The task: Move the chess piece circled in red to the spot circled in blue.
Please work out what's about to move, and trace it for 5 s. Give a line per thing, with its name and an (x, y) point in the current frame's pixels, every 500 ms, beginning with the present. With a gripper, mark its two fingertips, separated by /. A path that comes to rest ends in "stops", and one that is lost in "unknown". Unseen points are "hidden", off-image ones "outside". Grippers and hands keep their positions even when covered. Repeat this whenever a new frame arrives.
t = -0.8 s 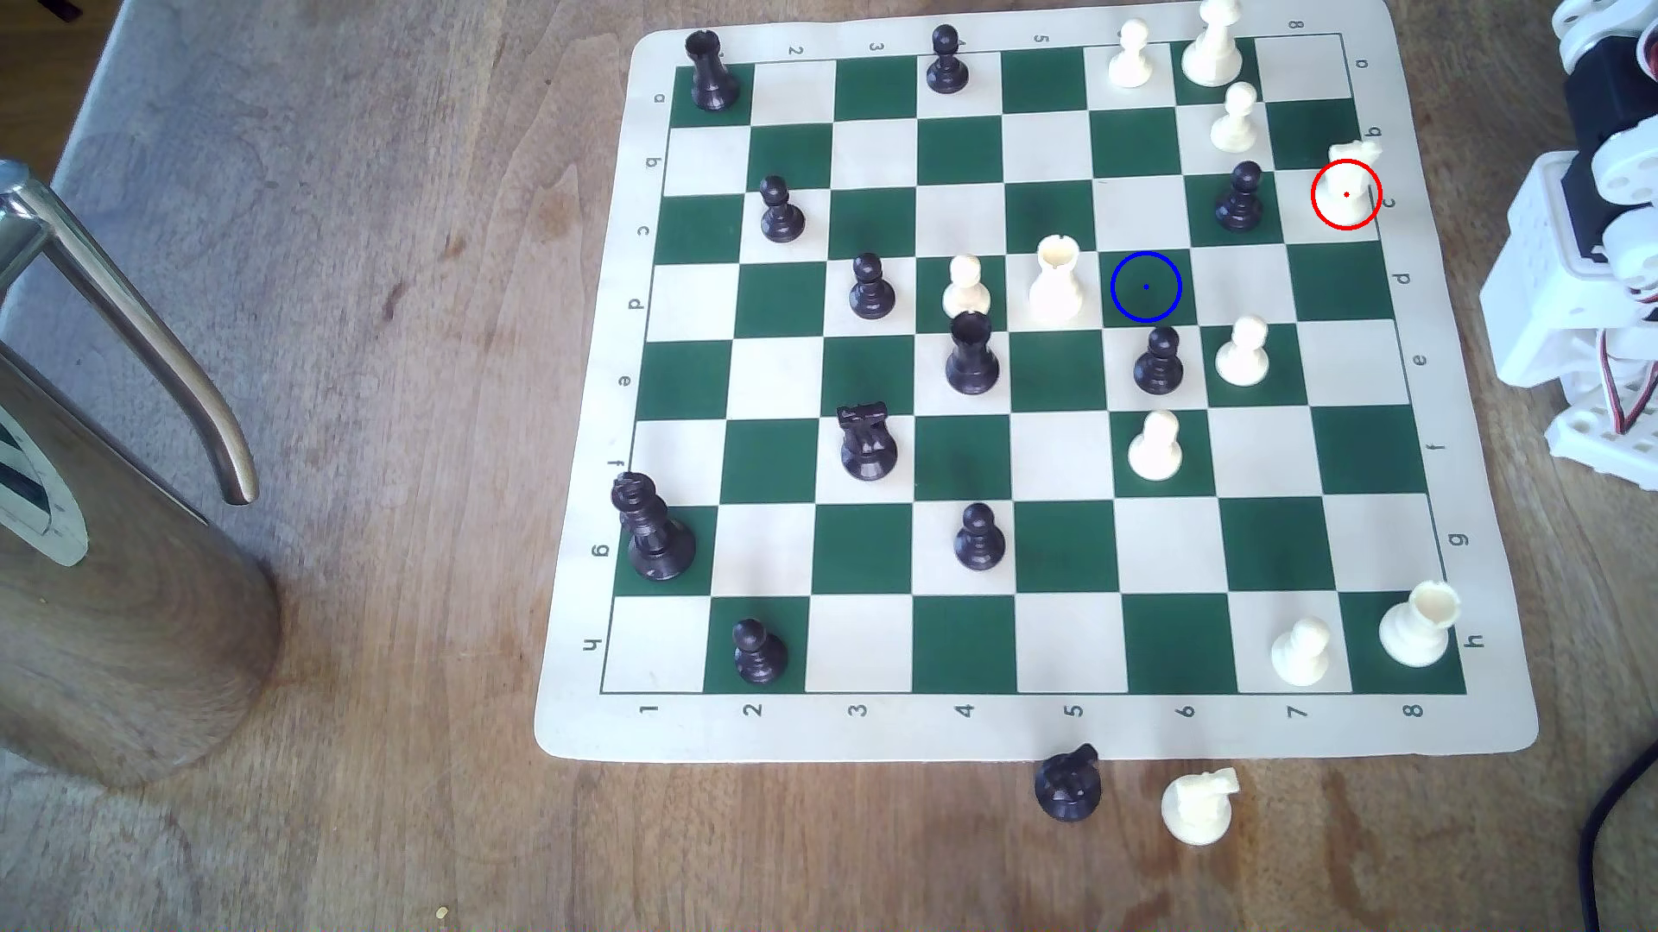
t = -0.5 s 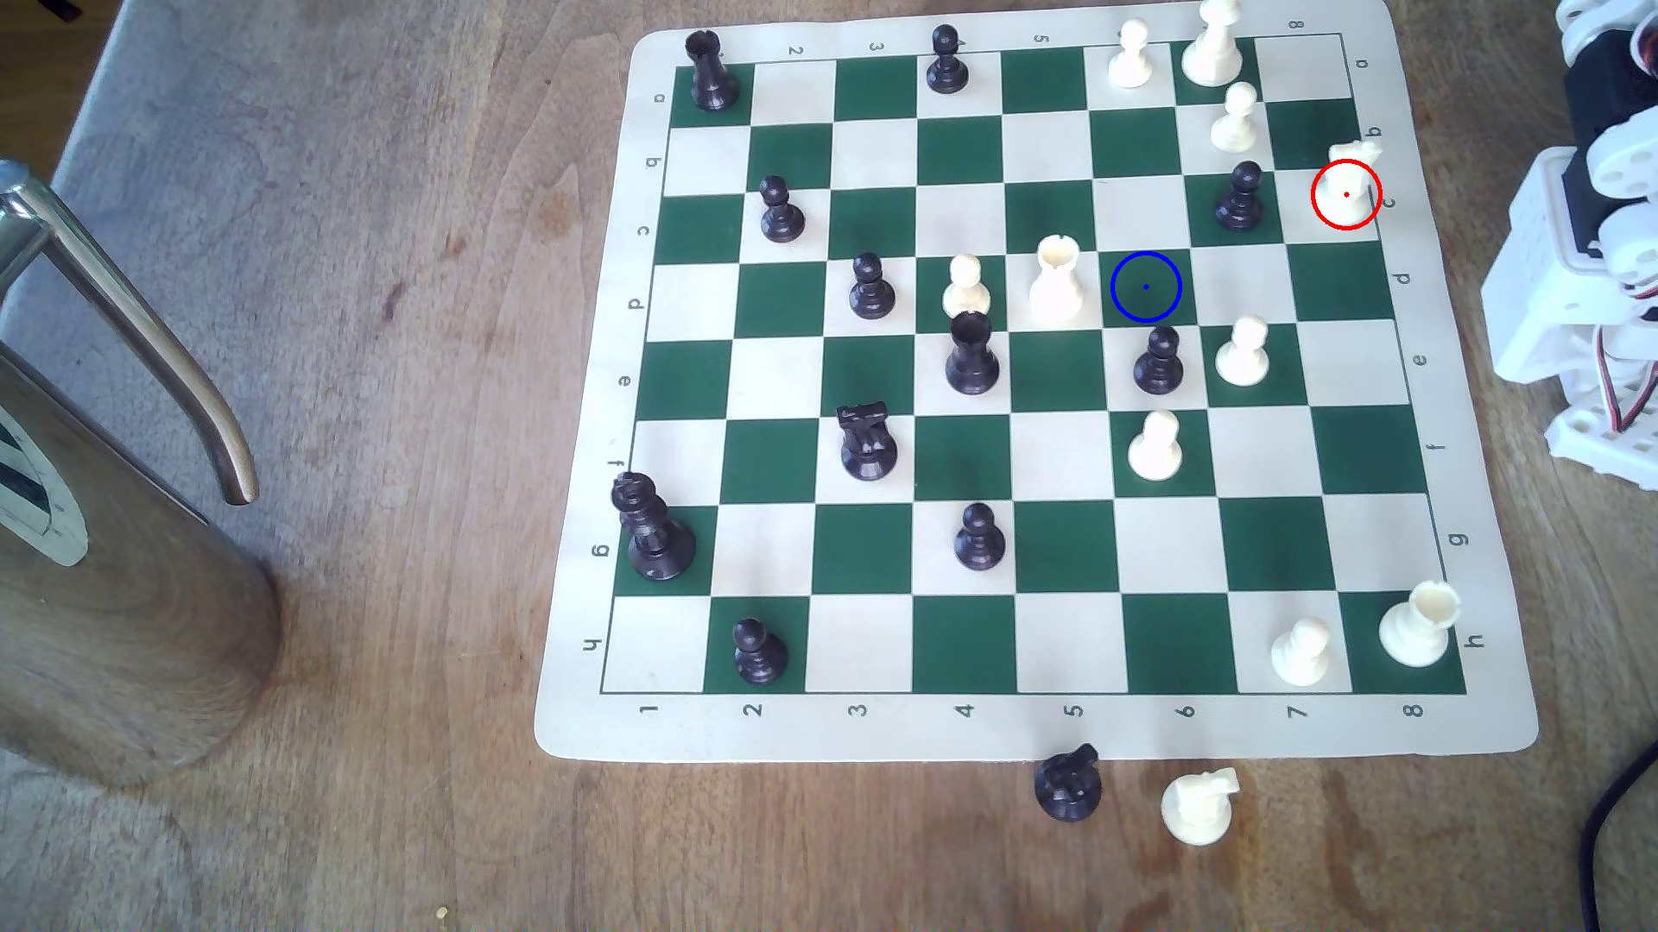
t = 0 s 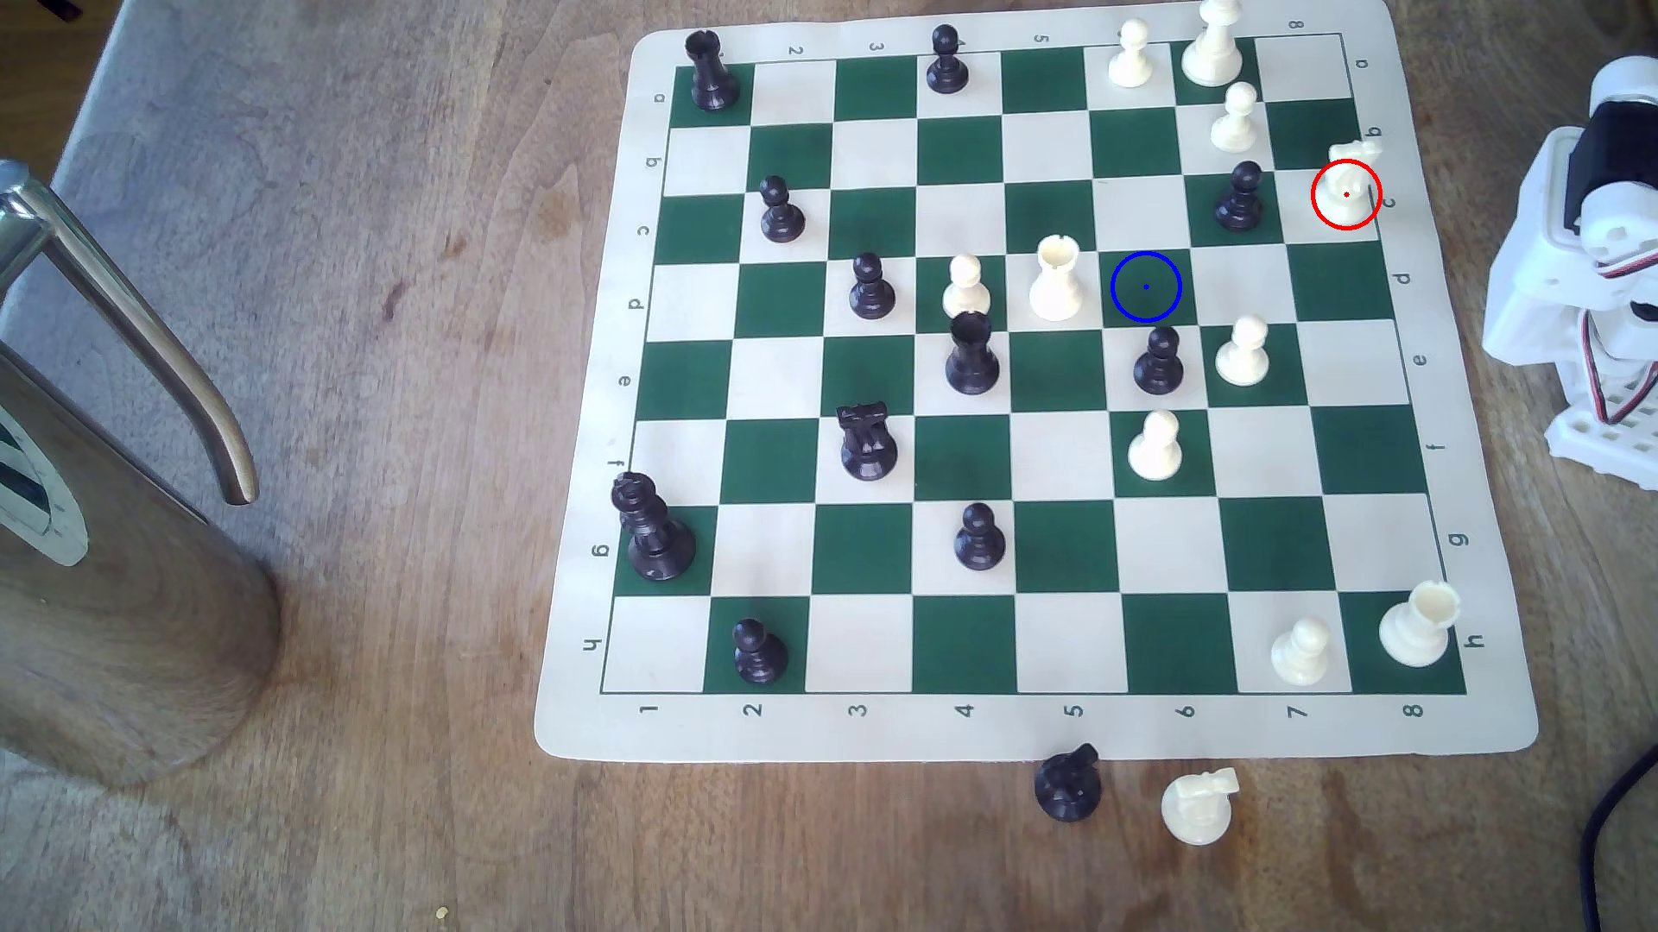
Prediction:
white chess knight: (1347, 186) (1347, 186) (1347, 186) (1347, 186) (1347, 186) (1347, 186) (1347, 186) (1347, 186) (1349, 186) (1340, 130) (1256, 135)
gripper: outside outside outside (1381, 67)/(1383, 97) (1373, 74)/(1377, 115) (1348, 105)/(1350, 141) (1348, 130)/(1352, 168) (1351, 161)/(1354, 192) (1344, 175)/(1344, 181) (1363, 135)/(1364, 141) (1269, 108)/(1269, 115)

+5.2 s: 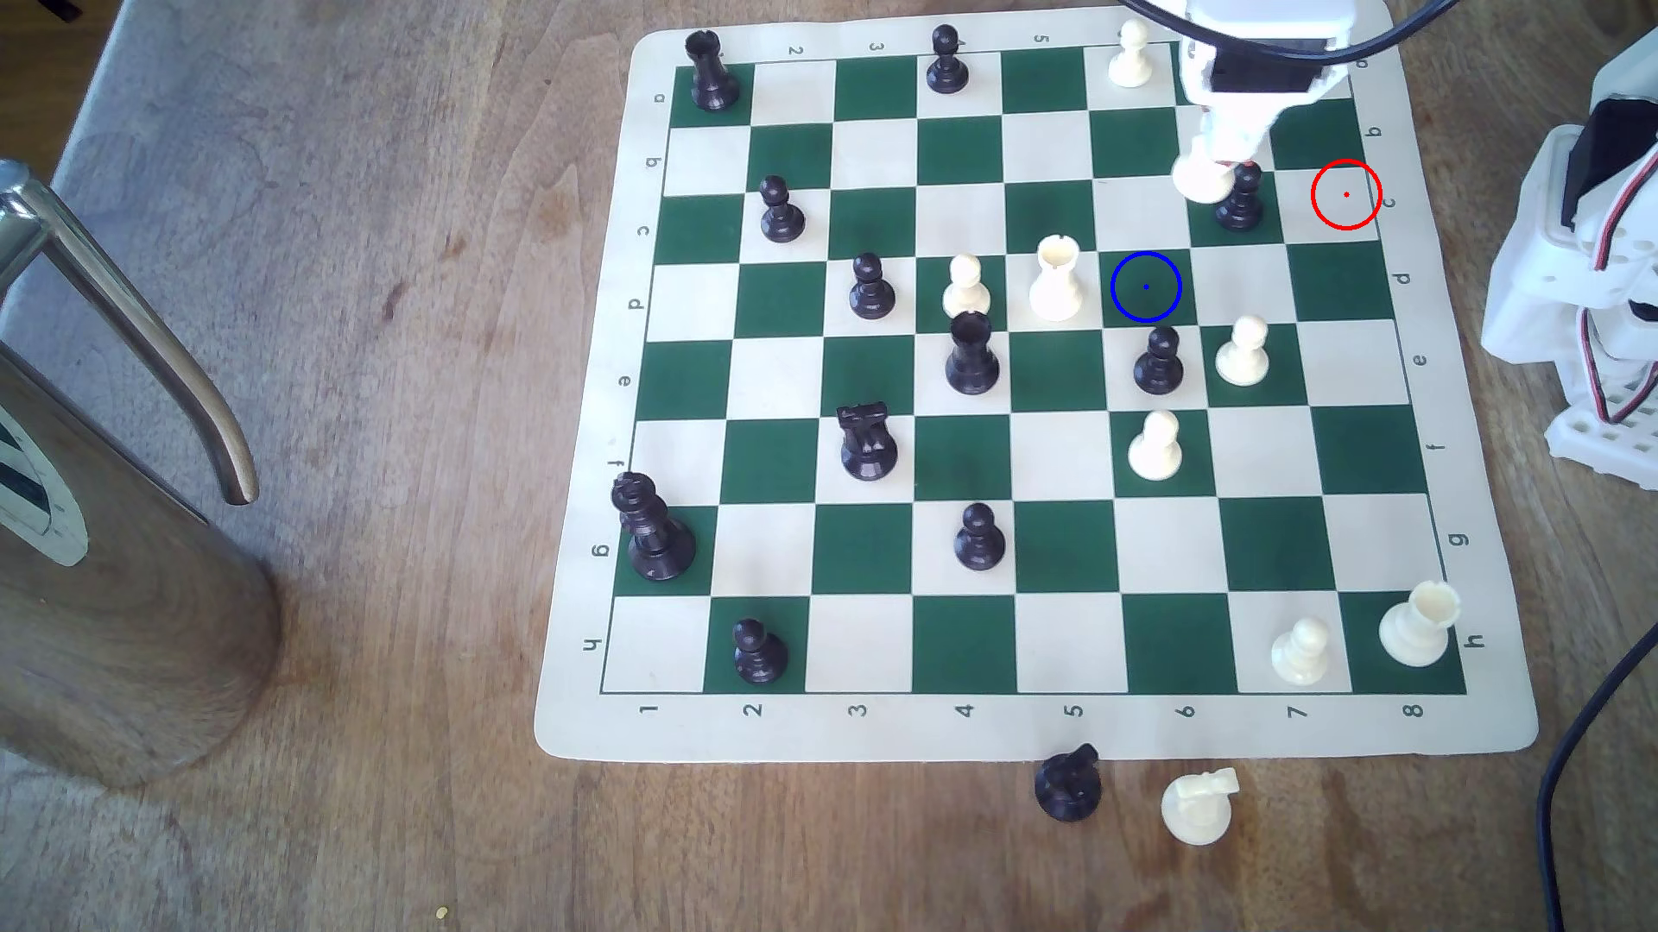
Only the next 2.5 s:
white chess knight: (1205, 163) (1143, 215) (1148, 259) (1150, 277) stops
gripper: (1221, 147)/(1222, 154) (1155, 201)/(1155, 208) (1158, 255)/(1158, 262) (1161, 267)/(1161, 274) (1157, 263)/(1157, 269) (1179, 270)/(1181, 309)

